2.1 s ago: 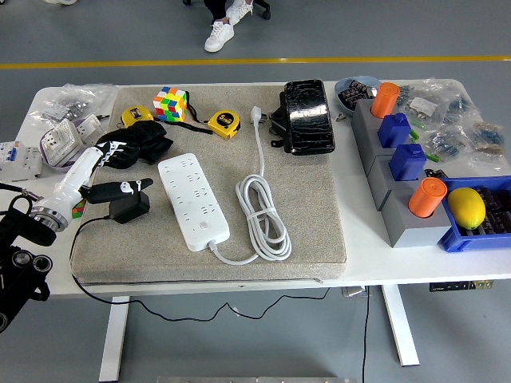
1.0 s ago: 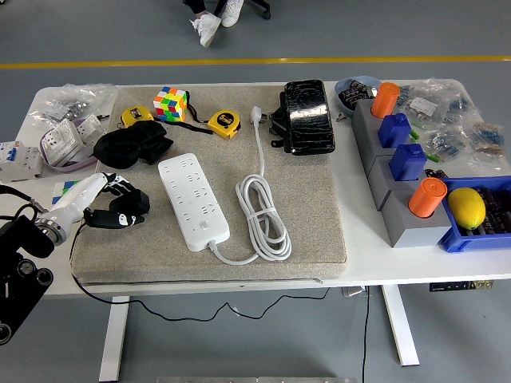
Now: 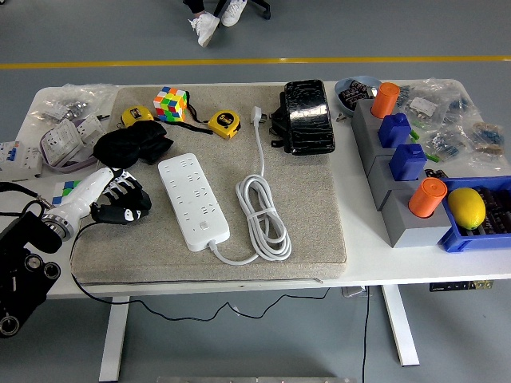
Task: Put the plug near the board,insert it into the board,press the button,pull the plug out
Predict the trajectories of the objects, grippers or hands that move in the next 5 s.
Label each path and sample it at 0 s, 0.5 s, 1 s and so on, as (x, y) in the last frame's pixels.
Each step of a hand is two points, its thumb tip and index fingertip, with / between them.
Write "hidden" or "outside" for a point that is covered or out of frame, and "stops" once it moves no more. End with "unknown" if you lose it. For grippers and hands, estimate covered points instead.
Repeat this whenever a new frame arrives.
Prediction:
black power adapter plug: (132, 203) (138, 194) (169, 192) (164, 192) (164, 195) (165, 195) (164, 196) (163, 199) stops
white and black robot hand: (148, 212)/(141, 187) (154, 200)/(148, 175) (186, 200)/(179, 173) (180, 201)/(174, 174) (181, 203)/(174, 176) (182, 204)/(175, 178) (180, 205)/(175, 178) (179, 207)/(173, 180) (182, 205)/(174, 172) (176, 199)/(168, 161) (172, 208)/(165, 173)
human hand: outside outside outside outside (37, 14)/(56, 28) (85, 14)/(100, 28) (144, 59)/(156, 73) (171, 123)/(182, 141) (177, 146)/(188, 167) stops

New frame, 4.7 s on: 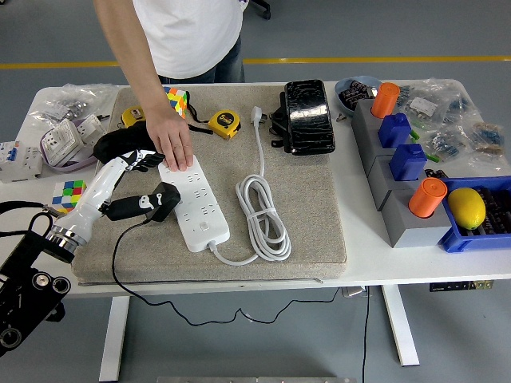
white and black robot hand: (171, 196)/(164, 157) (172, 216)/(165, 183) (176, 220)/(174, 189) (183, 222)/(173, 185) (191, 219)/(183, 182) (204, 214)/(196, 178) (227, 212)/(221, 176) (227, 241)/(229, 209) (206, 254)/(218, 218) (202, 256)/(213, 225) (198, 257)/(209, 228)

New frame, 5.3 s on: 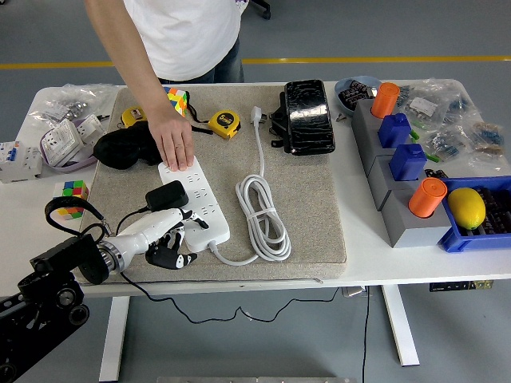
white and black robot hand: (196, 256)/(208, 227) (198, 258)/(210, 229) (198, 257)/(210, 228) (195, 259)/(208, 224) (192, 267)/(206, 227) (195, 271)/(208, 227) (196, 269)/(208, 223) (192, 271)/(205, 224) (191, 274)/(205, 225) (192, 274)/(206, 224) (198, 255)/(207, 207)

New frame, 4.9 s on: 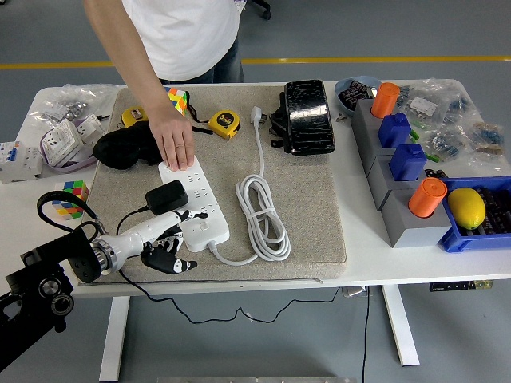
white and black robot hand: (196, 264)/(208, 215) (204, 218)/(207, 176) (207, 204)/(201, 170) (203, 202)/(197, 169) (202, 202)/(195, 166) (205, 207)/(199, 171) (198, 241)/(200, 200) (193, 259)/(202, 216) (196, 266)/(205, 223) (196, 266)/(205, 225) (196, 263)/(205, 220)

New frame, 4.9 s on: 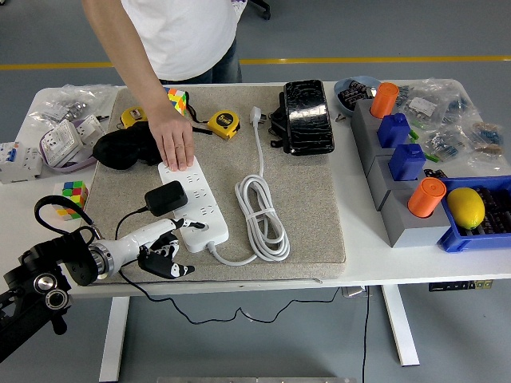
black power adapter plug: (167, 198) (167, 198) (167, 198) (167, 198) (167, 198) (167, 198) (168, 195) (170, 186) (145, 182) (133, 191) (132, 199)
white and black robot hand: (194, 269)/(204, 226) (204, 241)/(209, 195) (204, 190)/(197, 167) (200, 196)/(193, 154) (192, 205)/(185, 167) (184, 210)/(178, 175) (181, 207)/(176, 176) (184, 199)/(178, 167) (160, 195)/(152, 164) (149, 203)/(140, 172) (152, 202)/(139, 166)
human hand: (182, 146)/(191, 164) (182, 146)/(191, 164) (182, 146)/(191, 164) (182, 146)/(191, 164) (182, 146)/(191, 164) (182, 146)/(191, 164) (183, 146)/(192, 164) (183, 146)/(192, 164) (178, 86)/(180, 102) outside outside

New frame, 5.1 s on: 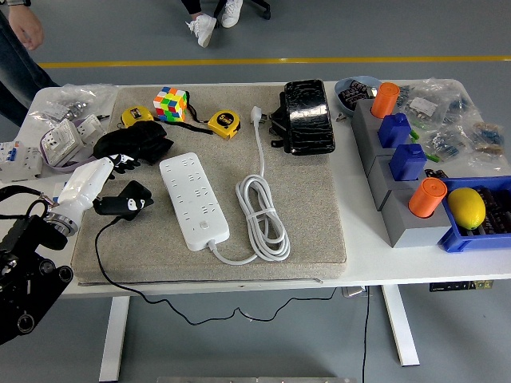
white and black robot hand: (152, 201)/(140, 164) (141, 165)/(121, 132) (133, 149)/(113, 121) (127, 145)/(109, 120) (125, 142)/(107, 118) (126, 140)/(108, 117) (127, 139)/(109, 115) (124, 135)/(106, 113) (118, 134)/(100, 113) stops

